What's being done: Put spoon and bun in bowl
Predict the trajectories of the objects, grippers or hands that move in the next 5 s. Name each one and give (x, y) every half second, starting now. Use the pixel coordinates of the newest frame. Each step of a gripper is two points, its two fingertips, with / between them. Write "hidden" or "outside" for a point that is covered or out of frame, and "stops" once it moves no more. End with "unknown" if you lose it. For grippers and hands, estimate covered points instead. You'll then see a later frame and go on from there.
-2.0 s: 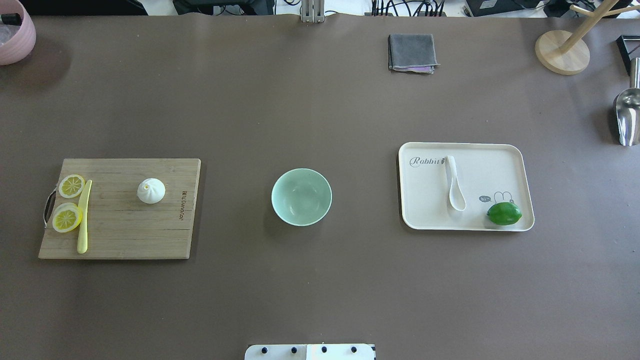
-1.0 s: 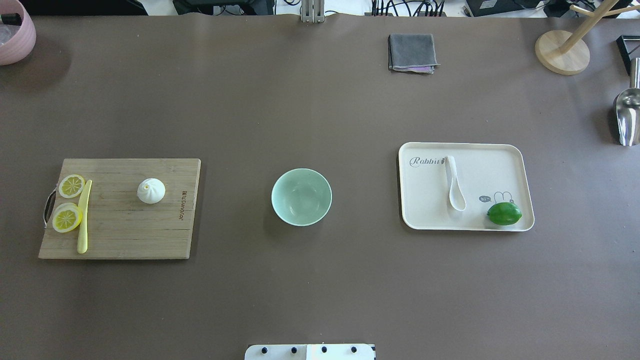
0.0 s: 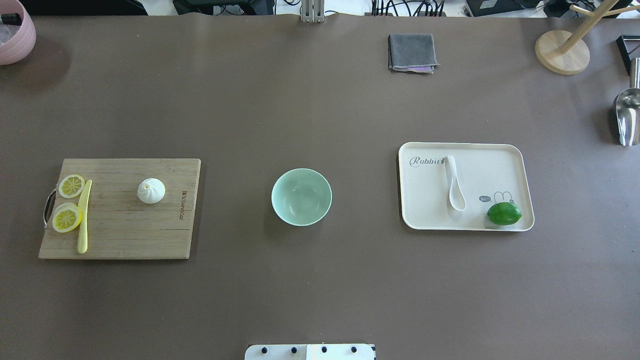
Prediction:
robot's right gripper: outside outside outside (584, 143)/(617, 138) (500, 155)/(534, 152) (455, 176)/(485, 174) (442, 181)/(462, 181) (441, 180)/(451, 180) (440, 174)/(440, 174) (439, 172)/(444, 172) (443, 174)/(459, 175)

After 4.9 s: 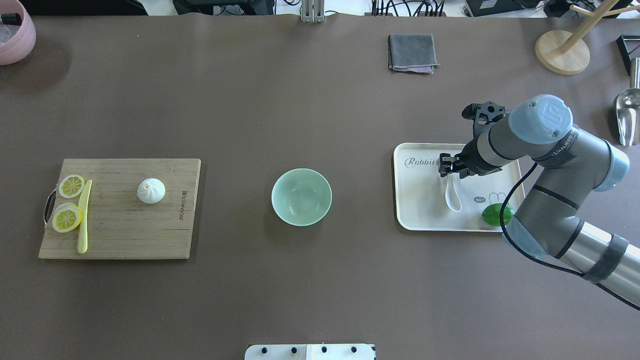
white ceramic spoon: (451, 187) (451, 186) (429, 176) (359, 167) (321, 175) (309, 183) stops
white steamed bun: (151, 191) (151, 191) (151, 191) (151, 191) (151, 191) (151, 191) (151, 191) (151, 191) (157, 190) (193, 178) (256, 192)
robot's left gripper: outside outside outside outside outside outside/(12, 136) (81, 162)/(114, 163) (116, 188)/(146, 191) (141, 196)/(162, 198) (179, 185)/(185, 186) (258, 195)/(263, 194)
robot's right gripper: (442, 173)/(458, 174) (448, 175)/(454, 175) (425, 162)/(431, 163) (358, 149)/(364, 152) (333, 156)/(338, 160) (325, 150)/(342, 165) (349, 145)/(382, 170) (384, 142)/(418, 165) (399, 147)/(434, 169) (404, 146)/(439, 167) (424, 144)/(460, 163)

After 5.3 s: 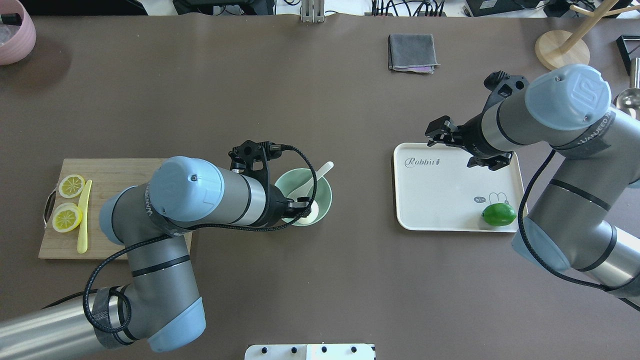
robot's left gripper: (296, 212)/(303, 212) (268, 212)/(304, 210) (163, 169)/(199, 172) (6, 137)/(39, 150) outside outside outside outside outside stops
robot's right gripper: (431, 143)/(467, 162) (440, 144)/(477, 163) (500, 143)/(540, 157) (610, 142)/outside outside outside outside stops

